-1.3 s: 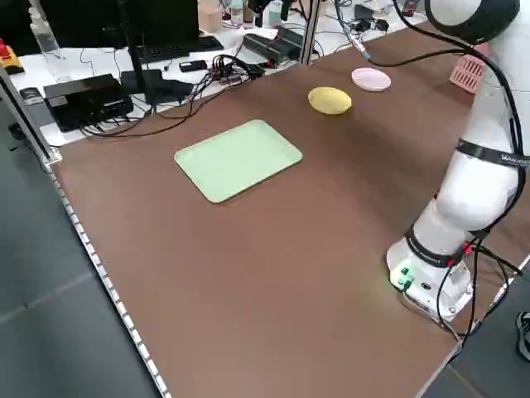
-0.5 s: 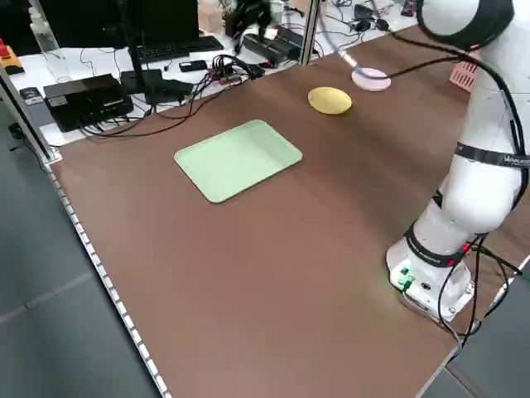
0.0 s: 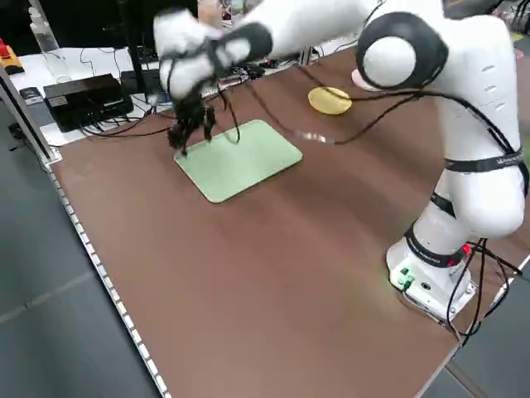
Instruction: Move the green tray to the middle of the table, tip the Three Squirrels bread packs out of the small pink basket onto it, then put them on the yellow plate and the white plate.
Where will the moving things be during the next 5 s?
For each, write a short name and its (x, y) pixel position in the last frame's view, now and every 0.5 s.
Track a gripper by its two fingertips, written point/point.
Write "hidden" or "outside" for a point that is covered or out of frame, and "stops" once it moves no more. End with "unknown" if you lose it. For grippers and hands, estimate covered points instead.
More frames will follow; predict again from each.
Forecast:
green tray: (238, 161) (238, 161) (238, 161) (238, 161) (253, 170) (268, 179) (283, 188) (310, 171) (336, 154) (364, 135) (385, 126)
left gripper: (183, 155)/(210, 141) (185, 169)/(205, 157) (186, 184)/(200, 173) (188, 198)/(195, 189) (209, 205)/(215, 197) (230, 212)/(235, 205) (251, 219)/(256, 213) (275, 195)/(280, 190) (299, 171)/(303, 167) (336, 151)/(341, 147) (364, 137)/(368, 135)

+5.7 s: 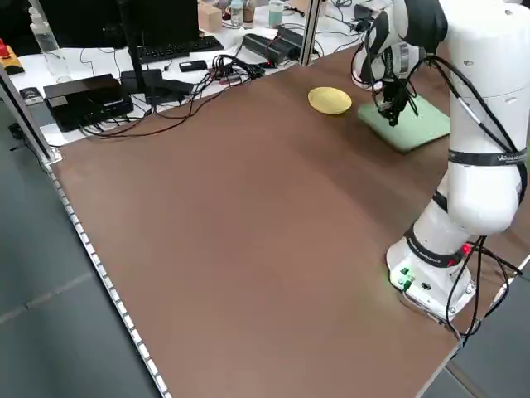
small pink basket: hidden hidden hidden hidden (484, 66) (484, 66) (484, 66) (484, 66) (484, 66) (484, 65) (480, 55)
left gripper: (390, 125)/(395, 124) (352, 108)/(367, 104) (316, 90)/(340, 84) (289, 70)/(313, 63) (262, 50)/(286, 42) (254, 40)/(278, 32) (258, 38)/(282, 31) (262, 38)/(284, 31) (265, 39)/(287, 32) (271, 33)/(293, 23) (272, 42)/(293, 29)
right gripper: outside outside outside outside outside outside (470, 66)/(482, 58) (470, 67)/(481, 59) (472, 69)/(479, 61) (473, 67)/(478, 63) (474, 54)/(479, 50)

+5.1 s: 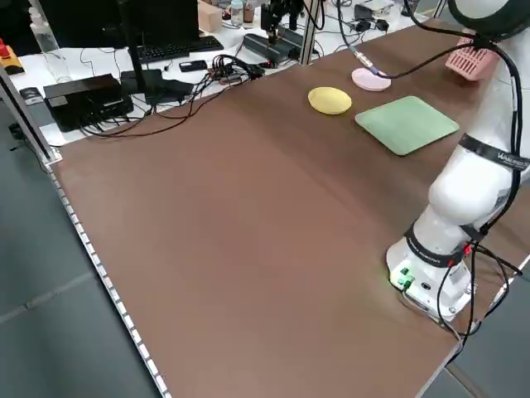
small pink basket: (479, 53) (471, 46) (463, 40) (445, 53) (428, 66) (419, 70) (413, 71) (407, 73) (407, 74) stops
right gripper: (475, 51)/(479, 47) (470, 38)/(475, 35) (466, 25)/(471, 23) (449, 35)/(454, 32) (432, 45)/(437, 41) (424, 46)/(429, 42) (420, 45)/(425, 42) (415, 44)/(420, 41) (419, 45)/(424, 42) (423, 46)/(428, 44) (425, 48)/(430, 46)

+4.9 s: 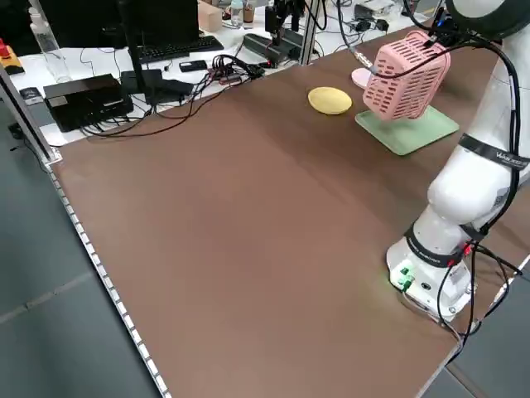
small pink basket: (407, 77) (405, 83) (403, 88) (400, 92) (398, 96) (399, 98) (400, 98) (401, 98) (402, 98) stops
right gripper: (426, 46)/(431, 45) (424, 52)/(429, 51) (422, 58)/(427, 57) (419, 62)/(424, 62) (418, 65)/(423, 65) (419, 66)/(423, 66) (421, 66)/(425, 67) (422, 66)/(427, 67) (425, 66)/(429, 67) stops

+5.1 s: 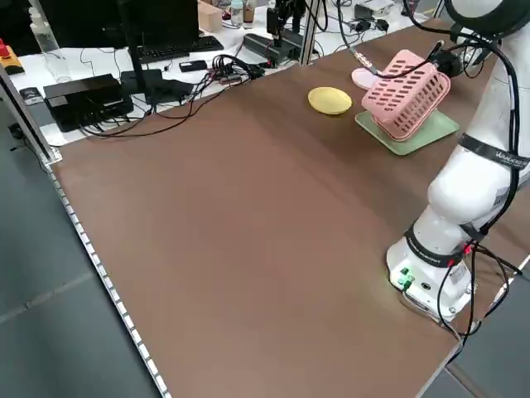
small pink basket: (406, 95) (408, 95) (411, 92) (414, 90) (416, 88) (416, 88) (416, 87) (415, 85) (414, 84) (412, 82) (410, 81)
right gripper: (429, 66)/(433, 68) (431, 66)/(436, 69) (434, 63)/(439, 67) (437, 61)/(442, 65) (440, 59)/(444, 63) (440, 58)/(445, 62) (440, 57)/(444, 60) (440, 55)/(444, 58) (439, 53)/(443, 56) stops

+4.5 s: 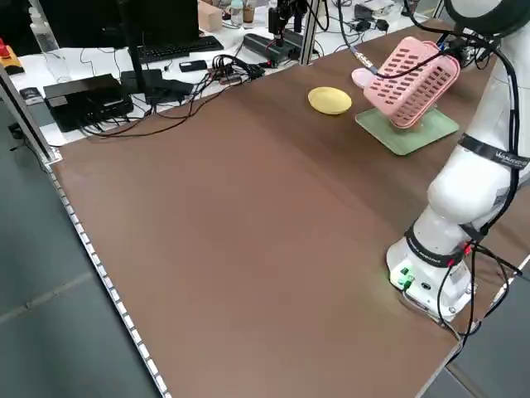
small pink basket: (412, 82) (410, 81) (408, 80) (406, 81) (403, 83) (400, 85) (396, 85) (392, 84) (388, 83) (390, 77) (391, 71)
right gripper: (437, 51)/(441, 55) (436, 52)/(440, 55) (434, 52)/(439, 55) (432, 54)/(436, 57) (429, 56)/(433, 60) (425, 59)/(429, 62) (421, 61)/(425, 64) (416, 64)/(421, 65) (411, 66)/(416, 66) (414, 54)/(419, 55) (417, 42)/(422, 44)

